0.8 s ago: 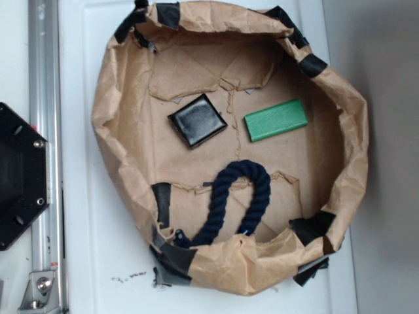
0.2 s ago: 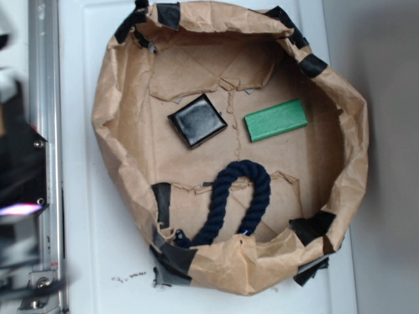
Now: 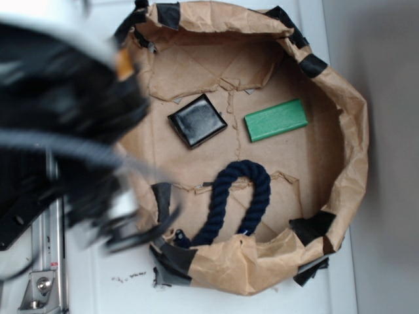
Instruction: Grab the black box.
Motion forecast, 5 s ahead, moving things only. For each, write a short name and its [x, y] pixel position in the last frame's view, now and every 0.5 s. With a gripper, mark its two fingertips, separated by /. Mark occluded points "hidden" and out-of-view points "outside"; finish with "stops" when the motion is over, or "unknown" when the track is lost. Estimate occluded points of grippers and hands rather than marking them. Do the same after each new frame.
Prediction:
black box: [197, 120] [197, 120] [197, 120] [197, 120] [197, 120] [203, 117] [213, 113] [221, 114] [224, 114] [223, 112] [228, 120]
black robot gripper: [121, 206]/[88, 134] [216, 132]/[169, 81] [234, 130]/[191, 77] [220, 143]/[184, 87] [205, 157]/[177, 97] [201, 153]/[177, 97] [211, 149]/[188, 94] [220, 152]/[197, 95] [221, 156]/[198, 97] [221, 151]/[198, 96] [233, 145]/[212, 98]

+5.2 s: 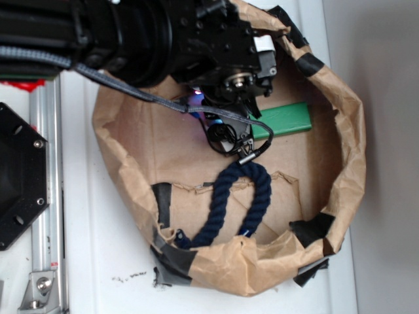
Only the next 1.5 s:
black robot gripper: [239, 143]/[219, 99] [239, 144]/[221, 108] [234, 156]/[215, 117] [230, 169]/[209, 126]

